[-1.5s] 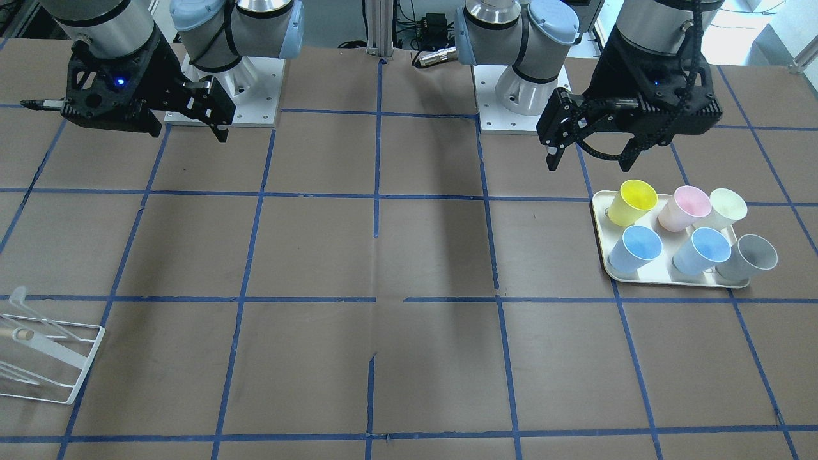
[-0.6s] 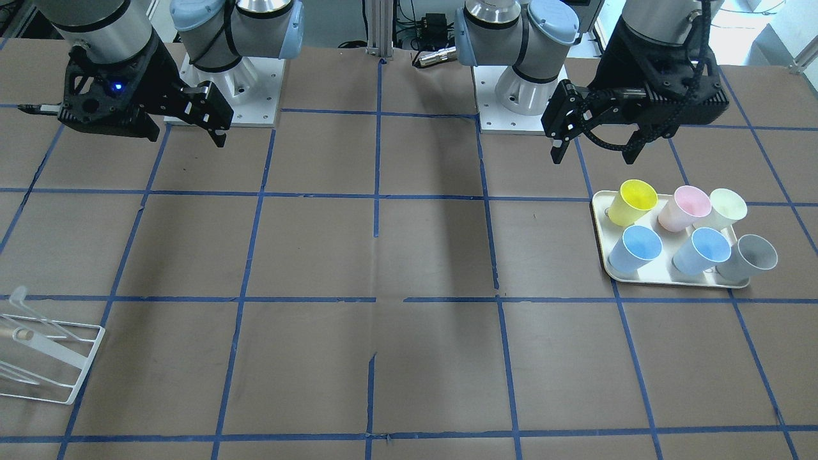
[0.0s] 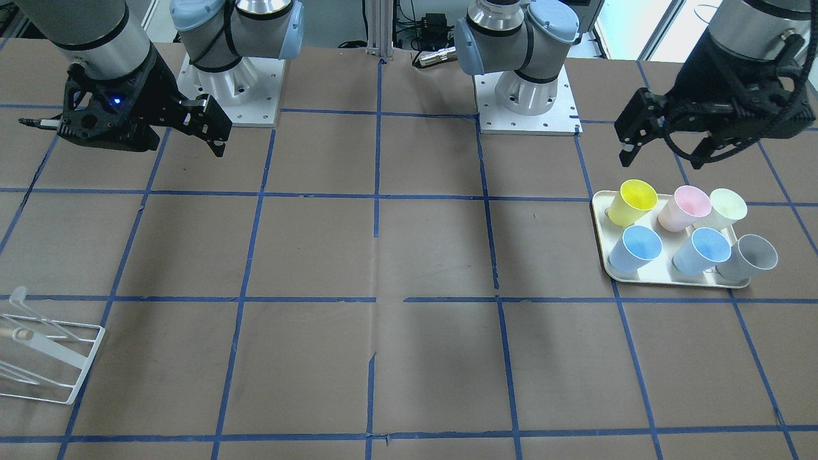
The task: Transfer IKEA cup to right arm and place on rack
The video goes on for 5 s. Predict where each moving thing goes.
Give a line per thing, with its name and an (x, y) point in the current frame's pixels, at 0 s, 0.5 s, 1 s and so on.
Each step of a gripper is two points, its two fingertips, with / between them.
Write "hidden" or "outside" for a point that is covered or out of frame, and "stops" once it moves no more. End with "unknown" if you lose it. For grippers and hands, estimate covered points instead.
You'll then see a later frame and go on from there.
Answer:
white plastic cup: (722, 211) (722, 211) (722, 211) (722, 211) (722, 211) (722, 211) (723, 211) (727, 212) (740, 207) (743, 202) (736, 200)
robot's left gripper: (688, 165)/(624, 163) (763, 165)/(707, 165) (812, 170)/(767, 168) (795, 186)/(755, 182) (776, 206)/(741, 201) (766, 214)/(732, 208) (759, 216)/(729, 210) (745, 215)/(739, 214) (756, 208)/(755, 208) (784, 193)/(782, 193) (790, 192)/(789, 191)
robot's right gripper: (217, 149)/(157, 143) (216, 150)/(156, 144) (216, 149)/(157, 142) (209, 147)/(148, 140) (208, 148)/(146, 140) (202, 151)/(140, 144) (211, 146)/(150, 140) (218, 143)/(157, 138) (224, 138)/(164, 134) (258, 131)/(204, 134) (296, 124)/(255, 128)

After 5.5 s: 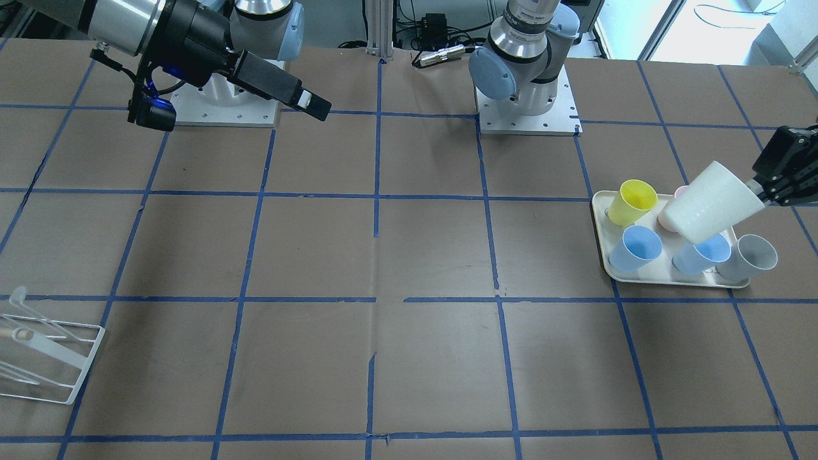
white plastic cup: (712, 203) (629, 158) (545, 113) (488, 81) (460, 63) (433, 45) (415, 34) stops
robot's left gripper: (731, 210)/(730, 209) (641, 190)/(641, 188) (557, 137)/(557, 135) (471, 91)/(471, 88) (441, 78)/(441, 75) (429, 63)/(429, 60) (426, 59)/(426, 56) stops
robot's right gripper: (324, 111)/(302, 102) (346, 91)/(338, 69) (351, 79)/(350, 51) (349, 115)/(351, 79) (349, 115)/(352, 74) (353, 107)/(358, 63) (370, 92)/(371, 48) (382, 80)/(380, 36) (373, 80)/(373, 37) (376, 49)/(376, 11) (381, 50)/(380, 11)

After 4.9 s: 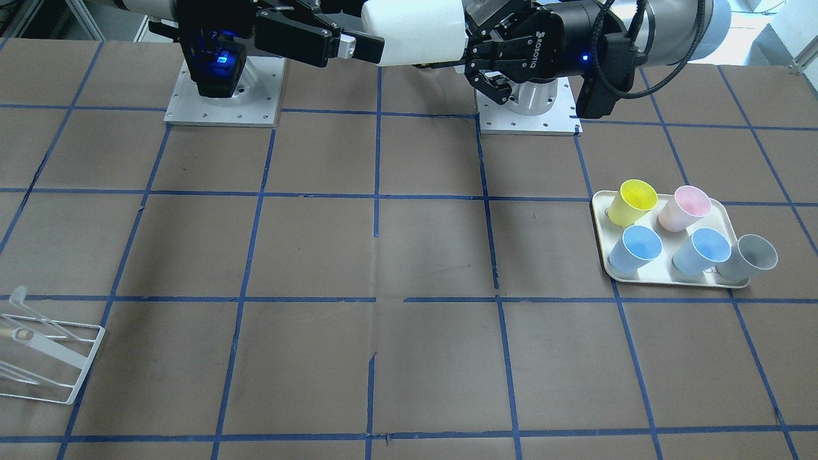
white plastic cup: (415, 31) (415, 31) (415, 31) (415, 31) (413, 32) (393, 42) (368, 54) (339, 93) (300, 146) (248, 186) (182, 222)
robot's left gripper: (426, 56)/(426, 53) (426, 56)/(426, 53) (425, 59)/(426, 49) (430, 82)/(435, 20) (437, 87)/(442, 8) (447, 92)/(448, 18) (493, 102)/(474, 44) (576, 138)/(533, 111) (597, 155)/(539, 143) (600, 158)/(538, 160) (594, 165)/(532, 166)
robot's right gripper: (380, 49)/(379, 11) (387, 48)/(385, 10) (394, 44)/(392, 14) (393, 45)/(391, 15) (391, 46)/(389, 16) (378, 51)/(379, 20) (343, 70)/(350, 36) (313, 109)/(323, 75) (282, 151)/(286, 125) (235, 187)/(223, 169) (185, 216)/(156, 203)

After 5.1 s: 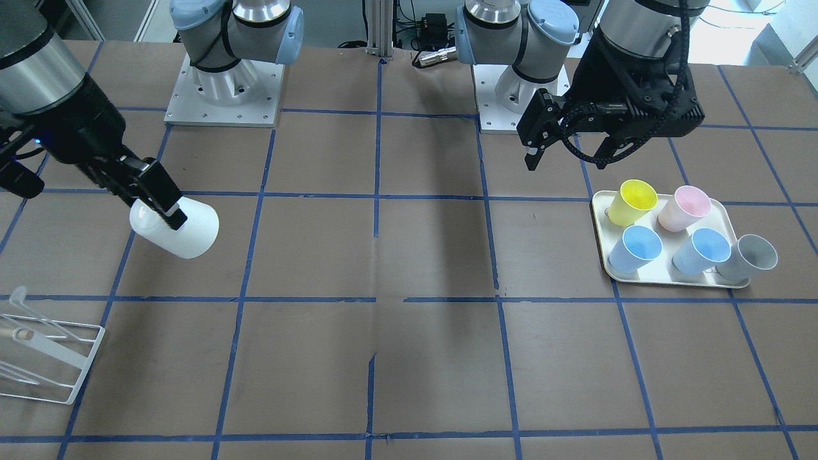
white plastic cup: (175, 226) (90, 271) (24, 307) hidden hidden hidden hidden hidden hidden hidden (3, 376)
robot's left gripper: (594, 165)/(532, 166) (596, 164)/(533, 165) (600, 168)/(536, 169) (601, 160)/(538, 161) (596, 160)/(533, 161) (603, 157)/(539, 155) (622, 160)/(557, 159) (619, 165)/(554, 164) stops
robot's right gripper: (178, 220)/(146, 208) (91, 265)/(52, 253) (4, 298)/outside outside outside outside outside outside outside outside outside

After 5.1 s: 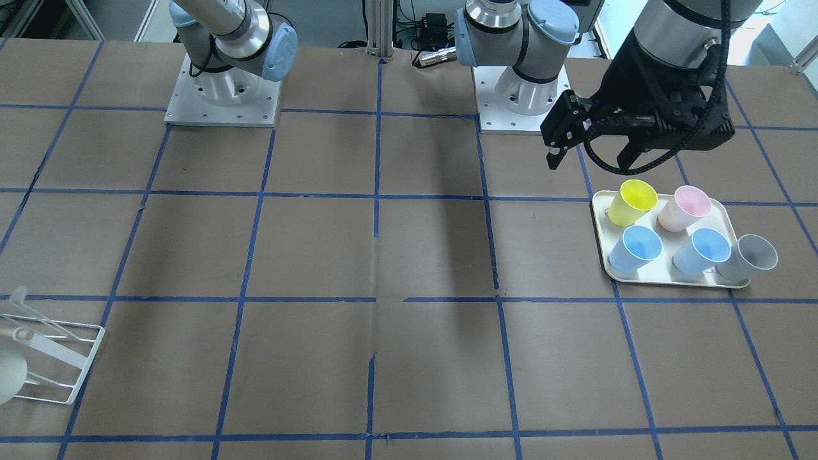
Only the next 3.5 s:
robot's left gripper: (617, 166)/(553, 165) (617, 166)/(553, 165) (618, 165)/(554, 164) (622, 164)/(557, 163) (629, 160)/(562, 159) (639, 161)/(571, 160) (628, 151)/(562, 150) (626, 148)/(561, 147)
robot's right gripper: outside outside outside outside (64, 174)/outside (163, 124)/(94, 124) (218, 115)/(155, 115) (222, 102)/(159, 100)

